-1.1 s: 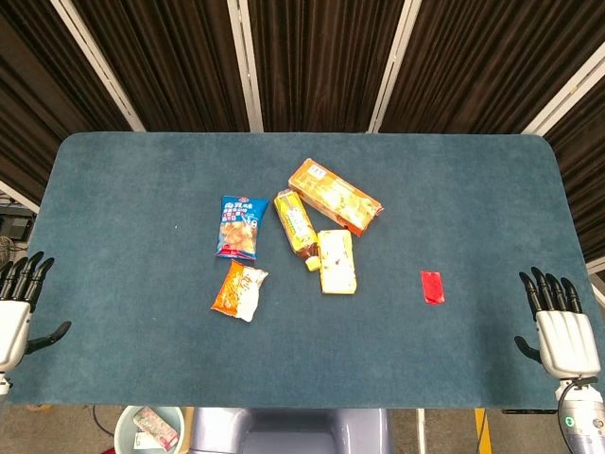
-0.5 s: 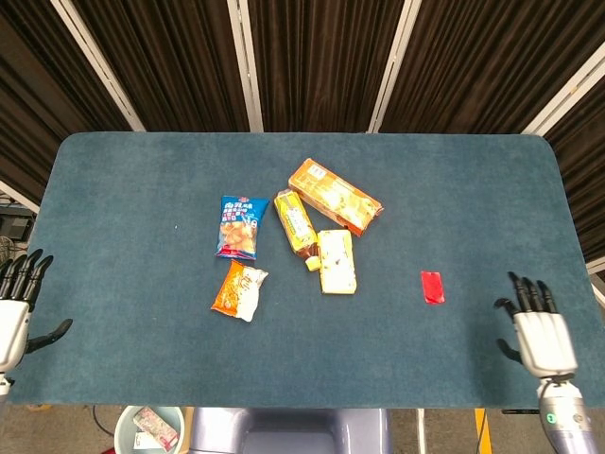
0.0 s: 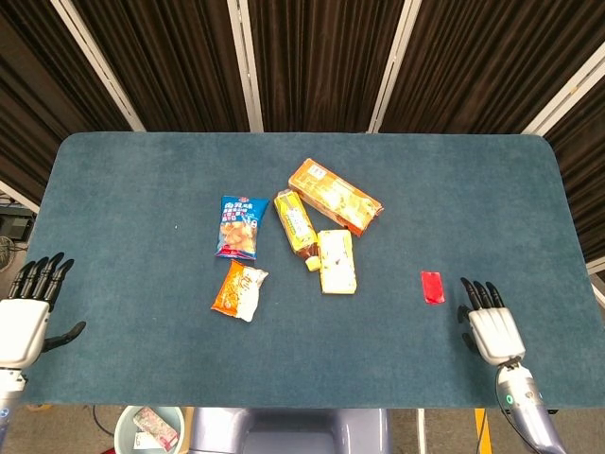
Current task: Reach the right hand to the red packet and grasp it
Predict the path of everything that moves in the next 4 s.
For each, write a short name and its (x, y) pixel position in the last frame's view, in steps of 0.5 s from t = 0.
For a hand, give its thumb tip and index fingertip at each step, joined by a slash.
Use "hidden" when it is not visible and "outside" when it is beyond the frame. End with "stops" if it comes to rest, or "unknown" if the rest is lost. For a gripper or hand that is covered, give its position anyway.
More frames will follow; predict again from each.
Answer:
red packet: (432, 288) (432, 288) (432, 288) (432, 288) (432, 288) (432, 288) (433, 282) (435, 272) (436, 251)
right robot hand: (464, 335)/(460, 320) (465, 320)/(460, 305) (458, 315)/(452, 298) (450, 308)/(443, 292) (445, 305)/(438, 292) (440, 302)/(435, 294) (440, 291)/(436, 285) (444, 274)/(441, 267) (445, 255)/(442, 248)

